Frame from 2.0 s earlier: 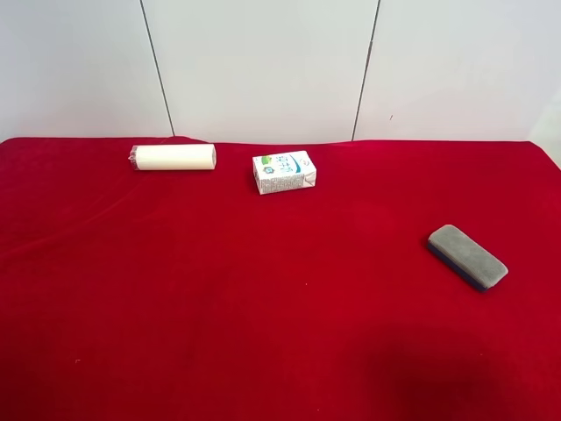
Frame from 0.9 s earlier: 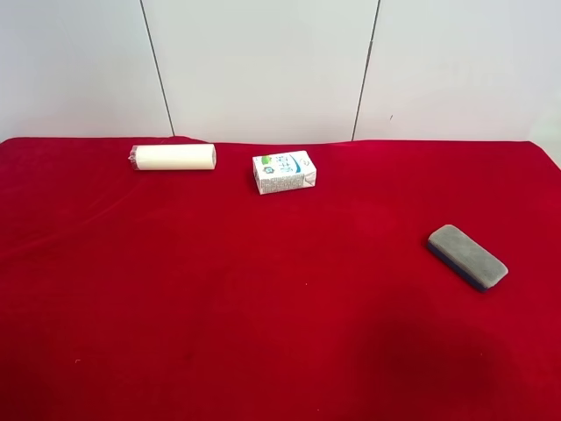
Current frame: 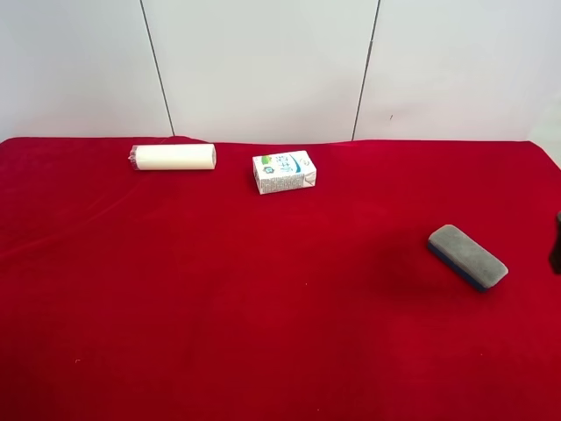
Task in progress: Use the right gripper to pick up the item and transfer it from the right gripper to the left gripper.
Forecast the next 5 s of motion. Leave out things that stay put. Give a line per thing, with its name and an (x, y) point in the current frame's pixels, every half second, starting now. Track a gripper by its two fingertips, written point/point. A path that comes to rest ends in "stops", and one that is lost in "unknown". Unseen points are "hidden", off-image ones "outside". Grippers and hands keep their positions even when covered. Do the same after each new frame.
right gripper: (552, 266)/(559, 247) (508, 261)/(538, 238) (484, 271)/(518, 246) (475, 292)/(511, 263) (473, 295)/(508, 265) (471, 299)/(507, 268) (469, 303)/(506, 271) (478, 301)/(509, 274) (481, 298)/(507, 273) (476, 296)/(502, 270) (464, 292)/(495, 264)

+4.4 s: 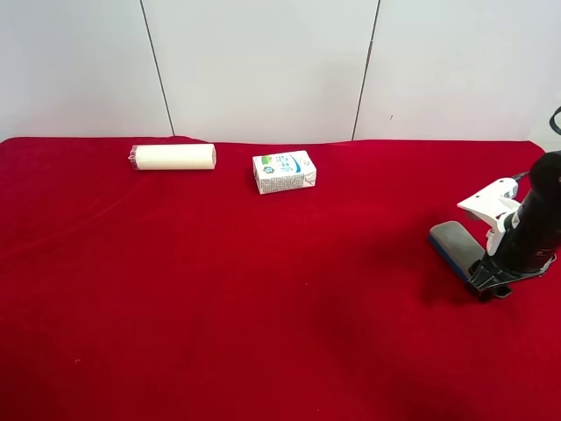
gray and blue board eraser: (465, 255) (464, 254) (464, 254) (464, 254) (466, 231) (405, 178) (299, 155) (261, 135) (253, 118) (246, 101) (245, 100)
right gripper: (478, 296)/(503, 270) (465, 293)/(496, 265) (457, 287)/(487, 259) (457, 282)/(485, 259) (458, 258)/(486, 236) (406, 216)/(432, 189) (305, 200)/(337, 159) (264, 184)/(299, 140) (255, 170)/(292, 125) (247, 156)/(286, 109) (247, 155)/(286, 109)

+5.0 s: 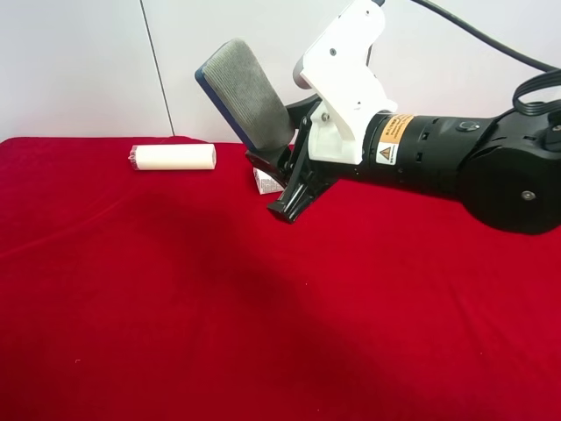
left gripper: outside outside (19, 102)/(4, 105) (49, 93)/(34, 96) (80, 84)/(63, 86) (139, 77)/(118, 80) (200, 73)/(173, 75) (231, 81)/(199, 82) (262, 89)/(225, 88) (271, 86)/(233, 86) (254, 88)/(233, 83)

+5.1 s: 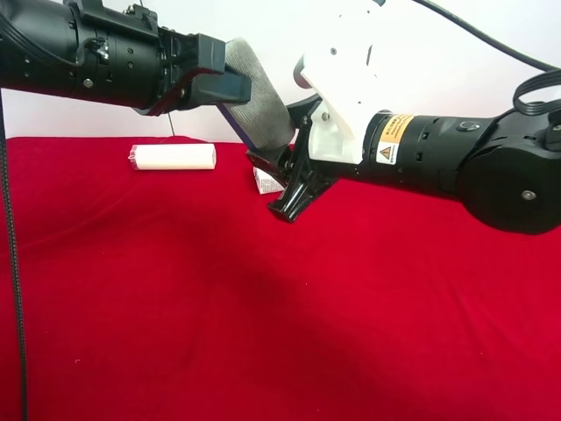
right gripper: (247, 154)/(286, 109) (247, 154)/(286, 109) (247, 154)/(286, 109) (247, 154)/(286, 109) (239, 153)/(289, 99) (231, 154)/(292, 90) (230, 154)/(293, 89) (234, 159)/(296, 96) (275, 141)/(347, 83) (372, 201)/(436, 131) (485, 327)/(528, 258)

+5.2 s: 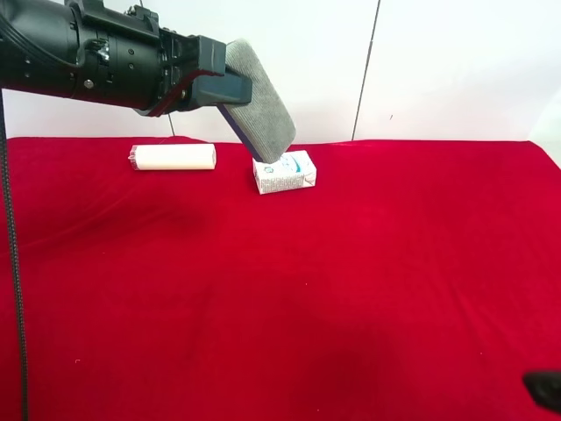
gray and blue board eraser: (250, 101) (250, 101) (251, 102) (251, 103) (251, 103) (251, 106) (232, 153) (185, 163) (150, 192) (148, 194) (141, 197)
left gripper: (251, 91)/(236, 84) (251, 91)/(236, 84) (251, 93)/(237, 86) (252, 93)/(237, 86) (252, 93)/(237, 86) (251, 96)/(236, 89) (234, 143)/(221, 135) (185, 152)/(175, 145) (153, 182)/(144, 174) (155, 183)/(141, 175) (164, 180)/(132, 170)

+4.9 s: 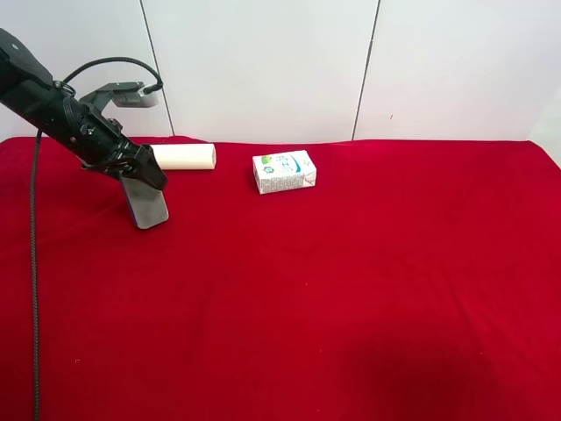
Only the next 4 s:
gray and blue board eraser: (143, 196) (131, 201) stops
left gripper: (164, 184)/(131, 175) (161, 155)/(131, 146) (126, 115)/(98, 108) outside outside outside outside outside outside

